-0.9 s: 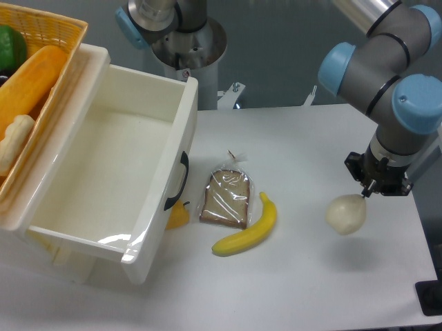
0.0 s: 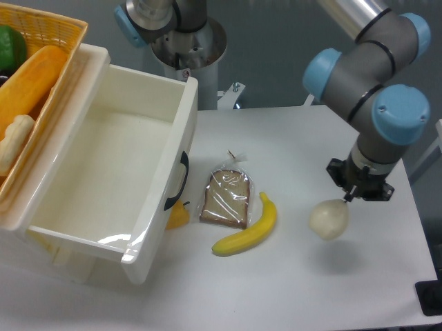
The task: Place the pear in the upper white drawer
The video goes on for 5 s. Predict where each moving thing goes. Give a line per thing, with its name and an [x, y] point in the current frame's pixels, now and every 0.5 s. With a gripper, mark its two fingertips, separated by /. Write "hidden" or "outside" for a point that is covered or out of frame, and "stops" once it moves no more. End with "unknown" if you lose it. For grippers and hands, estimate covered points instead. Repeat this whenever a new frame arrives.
pale cream pear: [329, 219] [287, 201] [215, 155] [144, 145] [122, 163] [107, 183] [116, 182] [125, 175] [131, 182] [137, 190] [138, 186]
gripper: [356, 198]/[356, 198] [306, 175]/[306, 175] [240, 126]/[240, 126] [171, 117]/[171, 117] [143, 143]/[143, 143] [134, 159]/[127, 154] [139, 169]/[109, 146] [149, 174]/[112, 147] [202, 155]/[159, 135] [271, 165]/[227, 149] [325, 180]/[288, 161]

